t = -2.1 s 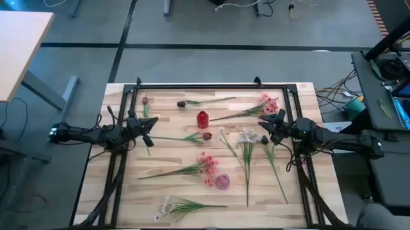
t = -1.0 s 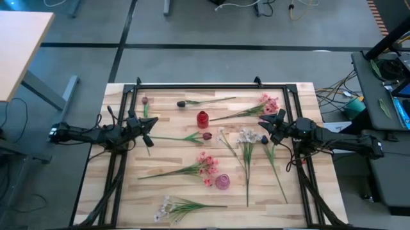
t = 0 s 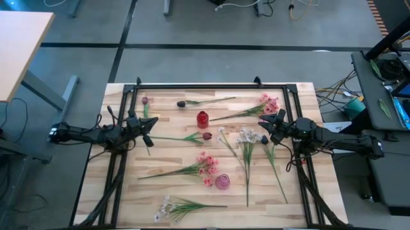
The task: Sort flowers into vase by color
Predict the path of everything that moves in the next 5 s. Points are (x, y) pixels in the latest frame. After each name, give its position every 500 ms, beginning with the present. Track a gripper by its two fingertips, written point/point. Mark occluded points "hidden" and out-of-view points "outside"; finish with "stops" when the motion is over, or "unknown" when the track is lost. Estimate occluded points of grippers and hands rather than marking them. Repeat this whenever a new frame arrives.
robot's left gripper: (158, 119)/(158, 119) (154, 113)/(154, 113) (149, 108)/(149, 108) (149, 108)/(149, 108) (153, 114)/(153, 114) (166, 127)/(166, 127) (174, 140)/(174, 140) (180, 147)/(180, 147) (184, 144)/(184, 144) (180, 143)/(180, 143) (178, 143)/(178, 143)
robot's right gripper: (258, 123)/(258, 118) (257, 125)/(257, 120) (258, 146)/(256, 137) (258, 135)/(257, 127) (256, 125)/(258, 119) (255, 125)/(260, 122) (255, 140)/(260, 140) (257, 150)/(261, 148) (245, 150)/(252, 148) (243, 159)/(254, 154) (239, 162)/(251, 157)

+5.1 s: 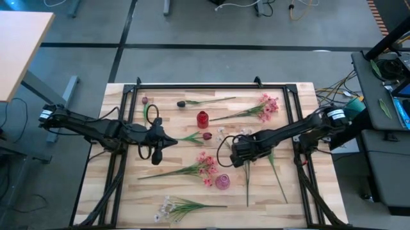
white flower bunch: (245, 153) (244, 153) (243, 152) (241, 148) (237, 136) (233, 124) (236, 120) (241, 112) (243, 103) (234, 91) (225, 81)
robot's left gripper: (177, 143)/(177, 143) (177, 143)/(177, 143) (177, 142)/(177, 142) (177, 143)/(177, 143) (178, 142)/(178, 142) (180, 152)/(180, 152) (185, 158)/(185, 158) (193, 149)/(193, 149) (194, 150)/(194, 150) (190, 146)/(190, 146) (186, 145)/(186, 145)
robot's right gripper: (239, 163)/(252, 158) (238, 164)/(251, 160) (240, 162)/(247, 161) (241, 158)/(242, 158) (240, 143)/(240, 143) (229, 135)/(229, 135) (231, 131)/(231, 131) (232, 124)/(232, 124) (233, 108)/(233, 108) (227, 103)/(227, 103) (212, 95)/(212, 95)

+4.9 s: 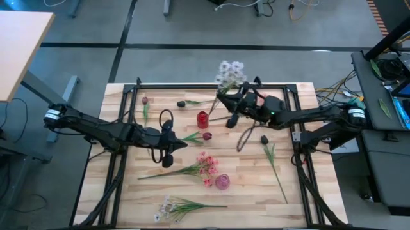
white flower bunch: (226, 81) (220, 79) (213, 77) (207, 75) (209, 77) (221, 72) (212, 78) stops
robot's right gripper: (217, 95)/(217, 95) (202, 94)/(202, 94) (206, 93)/(206, 93) (206, 87)/(206, 87) (207, 87)/(207, 87) (215, 87)/(215, 87) (208, 90)/(208, 90) stops

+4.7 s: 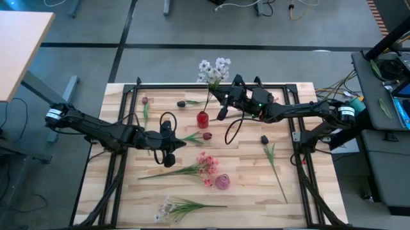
white flower bunch: (212, 77) (209, 79) (210, 80) (207, 88) (206, 94) (209, 95) (213, 96) (215, 96) (213, 91) stops
robot's left gripper: (186, 144)/(186, 144) (186, 144)/(186, 144) (186, 144)/(186, 144) (186, 144)/(186, 144) (186, 144)/(186, 144) (187, 144)/(187, 144) (187, 139)/(187, 139) (182, 144)/(182, 144) (170, 145)/(170, 145) (174, 148)/(174, 148) (181, 139)/(181, 139)
robot's right gripper: (209, 88)/(209, 88) (207, 89)/(207, 88) (207, 91)/(207, 90) (206, 101)/(211, 92) (215, 109)/(222, 97) (229, 113)/(236, 102) (239, 126)/(243, 117) (253, 133)/(260, 124) (255, 137)/(263, 128) (252, 136)/(260, 127) (249, 135)/(257, 126)

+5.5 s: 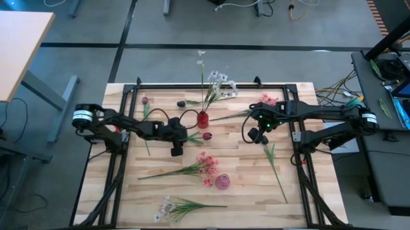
dark red tulip: (187, 137) (187, 137) (188, 138) (186, 132) (206, 137) (223, 145) (227, 150) (230, 151) (229, 162) (235, 163) (239, 164)
robot's left gripper: (186, 135)/(186, 141) (186, 139)/(186, 139) (185, 141)/(185, 141) (190, 141)/(190, 141) (212, 150)/(212, 150) (227, 158)/(227, 158) (229, 160)/(229, 160) (231, 160)/(230, 162) (232, 159)/(229, 166) (220, 156)/(215, 165) (196, 148)/(196, 156)
robot's right gripper: (250, 135)/(257, 127) (250, 139)/(257, 130) (250, 145)/(256, 134) (243, 151)/(246, 139) (244, 150)/(247, 138) (244, 150)/(246, 138) (244, 150)/(246, 138) (244, 150)/(246, 138) (244, 150)/(246, 138) (245, 150)/(249, 139) (261, 149)/(270, 142)

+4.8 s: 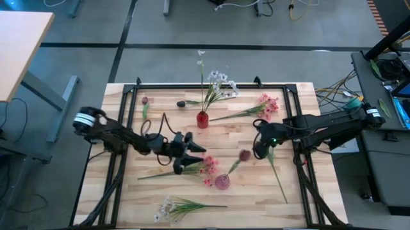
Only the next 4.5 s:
pink flower bunch: (193, 169) (193, 169) (193, 169) (193, 169) (193, 170) (194, 168) (198, 160) (179, 127) (184, 100) (194, 83)
robot's left gripper: (206, 151)/(203, 159) (182, 154)/(183, 162) (185, 162)/(186, 175) (187, 165)/(188, 177) (186, 168)/(187, 174) (185, 171)/(185, 171) (189, 160)/(189, 160) (182, 130)/(182, 130) (186, 101)/(186, 101) (201, 90)/(201, 90)
robot's right gripper: (253, 149)/(260, 141) (262, 149)/(271, 142) (260, 148)/(269, 141) (260, 148)/(269, 140) (260, 148)/(269, 140) (260, 148)/(269, 140) (256, 147)/(263, 138) (250, 145)/(257, 135) (248, 141)/(255, 132) (247, 141)/(254, 132)

